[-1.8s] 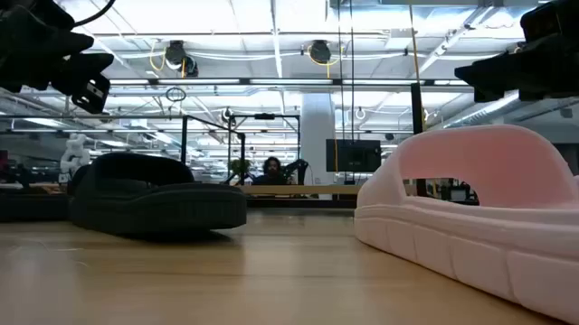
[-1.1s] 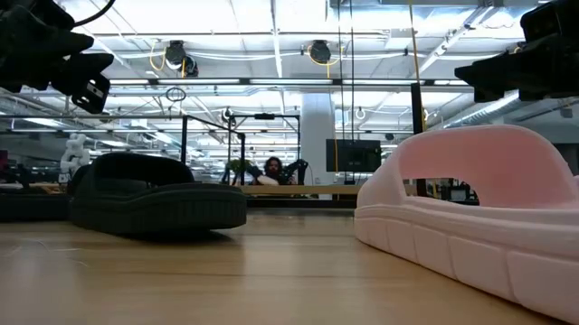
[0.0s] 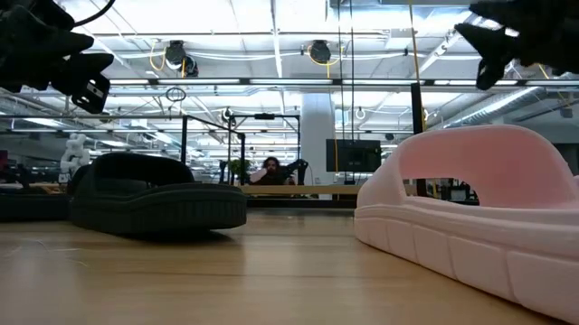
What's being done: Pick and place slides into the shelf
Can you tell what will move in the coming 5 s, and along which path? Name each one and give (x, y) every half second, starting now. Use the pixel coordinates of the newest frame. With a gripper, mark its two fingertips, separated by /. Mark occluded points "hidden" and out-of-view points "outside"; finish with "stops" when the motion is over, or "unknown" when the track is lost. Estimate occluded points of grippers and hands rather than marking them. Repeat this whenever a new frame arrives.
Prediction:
robot's left gripper: (127, 40)/(111, 23) (127, 39)/(111, 23) (138, 16)/outside outside outside (91, 61)/(84, 46) (87, 87)/(73, 78) (105, 90)/(91, 86) (103, 102)/(84, 100) (115, 109)/(97, 111) (107, 117)/(88, 120)
robot's right gripper: (462, 15)/(453, 32) outside outside outside outside outside outside outside stops

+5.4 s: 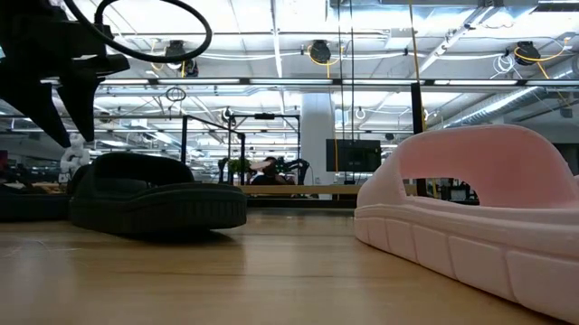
black slide sandal: (65, 198) (65, 198) (65, 198) (65, 198) (65, 198) (66, 197) (64, 180) (118, 121) (213, 42) (253, 84) (254, 111)
robot's left gripper: (103, 117)/(84, 120) (103, 129)/(84, 133) (109, 142)/(91, 147) (104, 144)/(85, 148) (107, 147)/(89, 152) (129, 159)/(120, 164) (101, 148)/(100, 148) (136, 85)/(136, 85) (251, 27)/(251, 27) (289, 85)/(289, 85) (273, 98)/(273, 98)

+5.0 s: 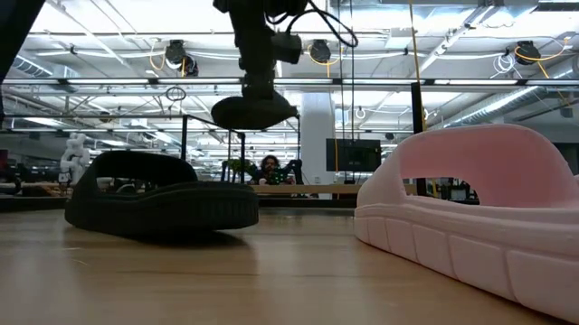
black slide sandal: (254, 111) (249, 128) (244, 142) (240, 146) (236, 152) (228, 160) (233, 160) (223, 170) stops
robot's left gripper: (273, 98)/(273, 98) (274, 126)/(274, 126) (267, 129)/(267, 129) (262, 133)/(262, 133) (257, 141)/(257, 141) (255, 146)/(255, 146) (257, 145)/(257, 145) (248, 156)/(248, 156) (251, 160)/(250, 162) (253, 158)/(249, 166) (256, 153)/(249, 163)

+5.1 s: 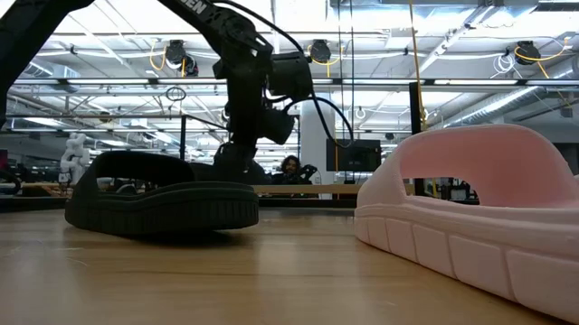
robot's left gripper: (256, 151)/(249, 163) (246, 102)/(240, 111) (221, 2)/outside outside outside outside outside outside (131, 64)/(136, 46) (157, 57)/(165, 33) (172, 67)/(182, 47)

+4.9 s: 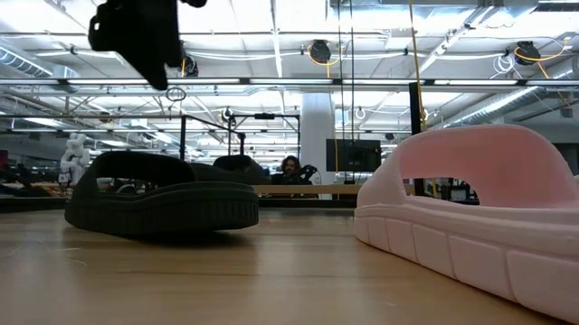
black slide sandal: (160, 196) (160, 196) (160, 196) (160, 197) (141, 198) (135, 195) (160, 148) (197, 89) (239, 42) (274, 17) (297, 19)
robot's left gripper: (171, 61)/(181, 40) (160, 94)/(172, 84) (153, 101)/(167, 94) (145, 123)/(156, 123) (120, 131)/(124, 136) (125, 134)/(126, 134) (145, 93)/(145, 93) (180, 54)/(180, 54) (242, 4)/(242, 4) (277, 5)/(277, 5) (304, 4)/(304, 4)

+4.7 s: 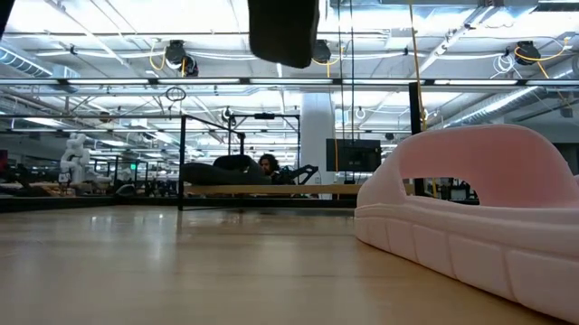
black slide sandal: (284, 14) (305, 23) (318, 52) (289, 75) (280, 97) (280, 111) (280, 124) (274, 135) (272, 141) (270, 143) (269, 146)
robot's left gripper: outside (313, 12)/(313, 12) (325, 41)/(325, 41) (299, 63)/(299, 63) (294, 86)/(294, 86) (291, 95)/(291, 95) (292, 112)/(292, 112) (286, 124)/(286, 124) (285, 124)/(285, 124) (284, 125)/(284, 125) (282, 130)/(282, 130)

